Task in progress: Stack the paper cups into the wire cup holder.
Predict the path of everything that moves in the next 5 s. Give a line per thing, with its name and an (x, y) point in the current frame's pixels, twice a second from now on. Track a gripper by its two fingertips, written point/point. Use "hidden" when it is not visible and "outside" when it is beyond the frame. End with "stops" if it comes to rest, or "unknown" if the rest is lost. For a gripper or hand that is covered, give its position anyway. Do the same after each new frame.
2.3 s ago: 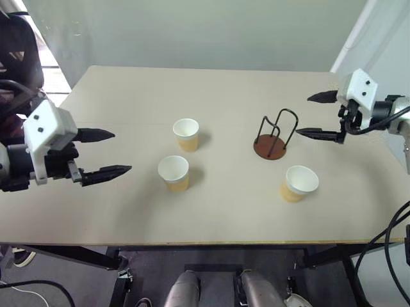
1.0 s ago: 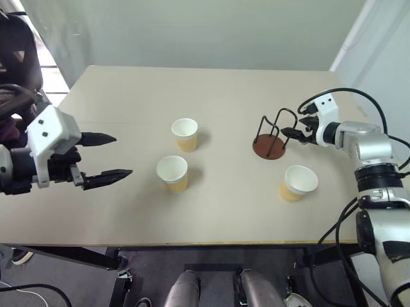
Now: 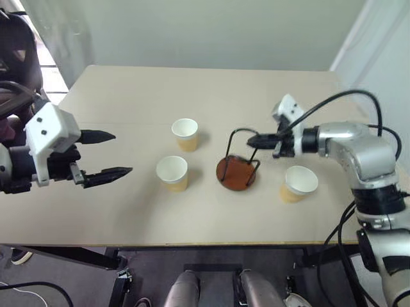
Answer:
wire cup holder with brown base: (238, 163) (225, 201) (225, 205) stops
yellow and white paper cup: (298, 184) (298, 184) (298, 184) (298, 184) (298, 184) (298, 183) (297, 180) (289, 146) (259, 157) (242, 175) (235, 184)
left gripper: (116, 137)/(133, 168) (118, 138)/(135, 169) (118, 138)/(135, 169) (121, 136)/(137, 167) (151, 146)/(157, 181) (166, 157)/(167, 195) (161, 161)/(163, 199) (158, 161)/(162, 200) (163, 161)/(166, 199) (164, 163)/(167, 201) (160, 160)/(162, 197)
right gripper: (248, 141)/(247, 144) (230, 174)/(229, 178) (229, 182)/(227, 191) (250, 158)/(249, 181) (295, 164)/(297, 194) (307, 177)/(307, 201) (301, 183)/(299, 194) (297, 152)/(291, 161) (271, 164)/(267, 174) (253, 182)/(252, 192) (254, 163)/(259, 185)

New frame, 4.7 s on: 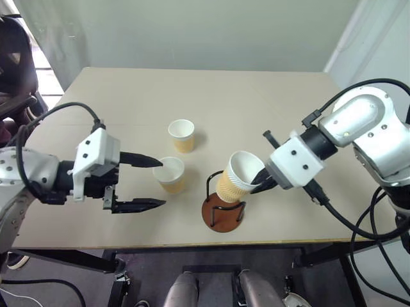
wire cup holder with brown base: (225, 205) (225, 205) (225, 205) (225, 205) (225, 205) (227, 205) (229, 205) (231, 205) (233, 205) stops
yellow and white paper cup: (240, 177) (232, 188) (225, 200) (225, 200) (225, 200) (227, 200) (230, 200) (232, 200) (234, 200) stops
yellow and white paper cup: (173, 173) (173, 173) (173, 173) (173, 173) (173, 173) (196, 166) (225, 156) (247, 162) (243, 171) (239, 179) (240, 195)
yellow and white paper cup: (185, 135) (185, 135) (185, 135) (185, 135) (185, 135) (187, 135) (190, 135) (192, 135) (193, 135) stops
left gripper: (163, 164)/(166, 202) (158, 158)/(160, 194) (152, 152)/(154, 185) (172, 160)/(162, 193) (176, 172)/(164, 196) (195, 170)/(190, 185) (217, 160)/(216, 173) (236, 166)/(236, 176) (232, 175)/(231, 184) (228, 184)/(226, 192) (233, 188)/(220, 196)
right gripper: (251, 184)/(250, 193) (256, 152)/(263, 180) (260, 121)/(277, 168) (299, 104)/(298, 151) (305, 111)/(299, 155) (311, 111)/(304, 155) (317, 110)/(308, 156) (324, 112)/(313, 159) (326, 115)/(314, 162) (329, 118)/(315, 165) (331, 118)/(316, 165)

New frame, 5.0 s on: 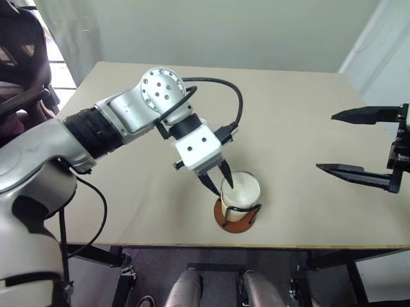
wire cup holder with brown base: (236, 205) (236, 205) (241, 207) (242, 209) (245, 209) (246, 209) (247, 209) (247, 209) (246, 208) (243, 206) (242, 206)
yellow and white paper cup: (237, 201) (237, 201) (242, 203) (243, 206) (247, 206) (248, 206) (249, 205) (249, 205) (248, 204) (245, 201) (243, 201)
yellow and white paper cup: (240, 195) (238, 197) (243, 200) (244, 203) (247, 203) (248, 202) (250, 202) (250, 201) (249, 200) (247, 198) (245, 198)
yellow and white paper cup: (196, 135) (196, 135) (201, 135) (201, 135) (201, 131) (222, 142) (249, 154) (254, 174) (249, 183) (248, 186) (246, 194)
left gripper: (233, 188)/(220, 196) (254, 134)/(227, 164) (199, 119)/(191, 146) (204, 130)/(199, 153) (202, 134)/(202, 141) (218, 144)/(218, 153) (238, 155)/(238, 168) (242, 177)/(240, 188) (237, 185)/(233, 194) (248, 181)/(229, 194) (241, 152)/(212, 177)
right gripper: (331, 118)/(316, 165) (331, 116)/(316, 164) (324, 115)/(311, 161) (323, 117)/(309, 162) (325, 116)/(311, 162) (339, 122)/(324, 168) (357, 129)/(341, 176) (367, 133)/(348, 182) (367, 134)/(346, 183) (360, 133)/(340, 184) (349, 134)/(333, 185)

